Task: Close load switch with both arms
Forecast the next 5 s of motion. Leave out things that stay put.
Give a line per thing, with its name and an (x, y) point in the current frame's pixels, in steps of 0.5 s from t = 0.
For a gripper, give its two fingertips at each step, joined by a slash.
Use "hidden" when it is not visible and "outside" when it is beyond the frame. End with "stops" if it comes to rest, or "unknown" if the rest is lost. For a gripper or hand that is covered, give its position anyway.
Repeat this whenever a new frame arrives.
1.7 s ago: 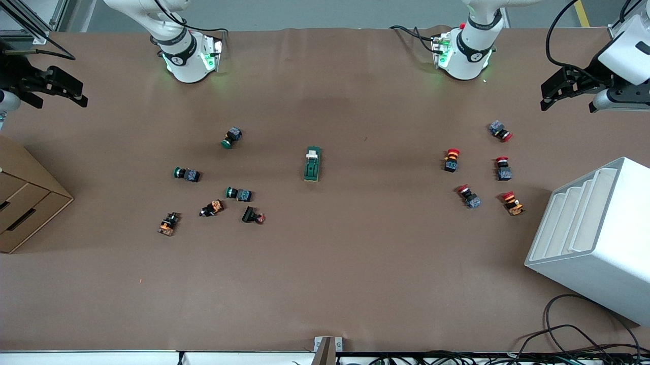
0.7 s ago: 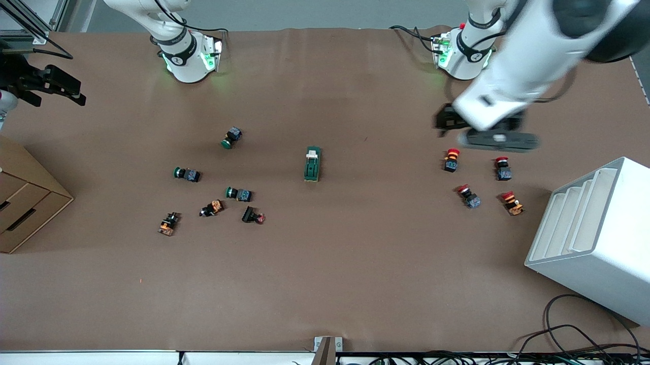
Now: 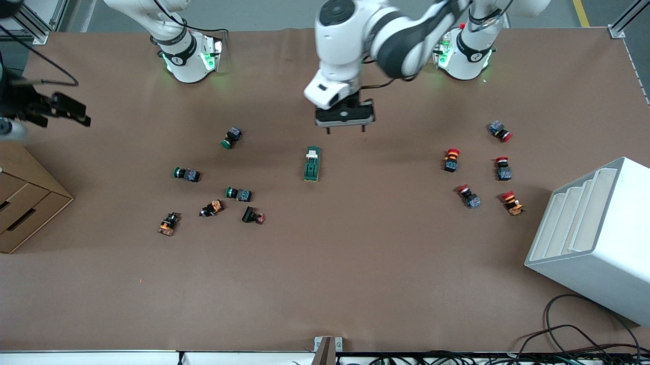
robot's left gripper: (330, 132)/(362, 130) (301, 134)/(329, 131) (295, 137)/(320, 135) (301, 140)/(325, 141) (302, 144)/(325, 146) (302, 149)/(325, 151) stops
robot's right gripper: (48, 123)/(87, 122) (66, 143)/(102, 150) (166, 148)/(190, 171) (239, 156)/(252, 184) (274, 164)/(280, 192) (296, 159)/(307, 183) (305, 153)/(318, 175) (307, 149)/(322, 169) (312, 147)/(326, 166) stops

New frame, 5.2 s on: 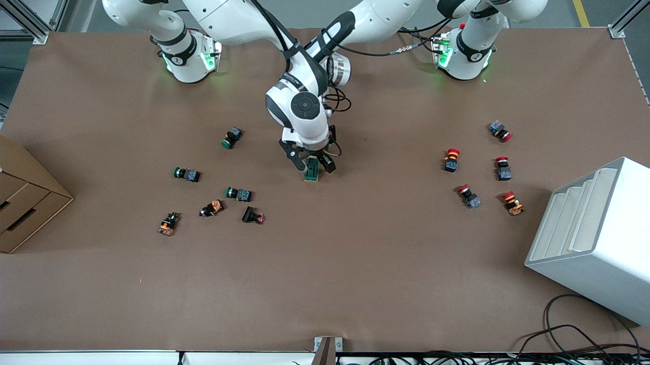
white and green load switch lever: (312, 155) (312, 155) (312, 156) hidden hidden hidden hidden (311, 174) stops
robot's left gripper: (301, 152)/(325, 154) (301, 154)/(325, 156) (303, 159)/(327, 160) (304, 160)/(328, 162) (303, 160)/(327, 161) (303, 159)/(327, 161) (302, 160)/(326, 161) (301, 160)/(325, 162) (299, 160)/(324, 161) (293, 158)/(321, 154) (325, 174)/(355, 161)
robot's right gripper: (314, 150)/(328, 169) (314, 150)/(328, 169) (313, 150)/(327, 170) (312, 158)/(326, 178) (309, 167)/(323, 188) (310, 170)/(323, 190) (307, 176)/(320, 196) (285, 185)/(303, 206) (181, 198)/(211, 209) (77, 186)/(113, 187) (49, 170)/(87, 171)

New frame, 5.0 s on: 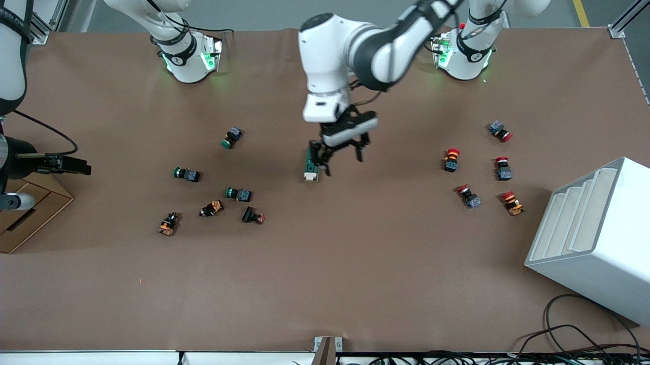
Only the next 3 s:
robot's left gripper: (329, 175)/(358, 162) (444, 194)/(479, 175) (539, 196)/(582, 186) (594, 138)/(640, 131) (585, 121)/(630, 115) (577, 113)/(622, 109) (570, 112)/(616, 109)
robot's right gripper: (50, 170)/(88, 170) (44, 153)/(83, 153) (43, 137)/(84, 138) (38, 109)/(79, 111) (29, 97)/(72, 98) (32, 101)/(75, 101) (33, 101)/(75, 100)

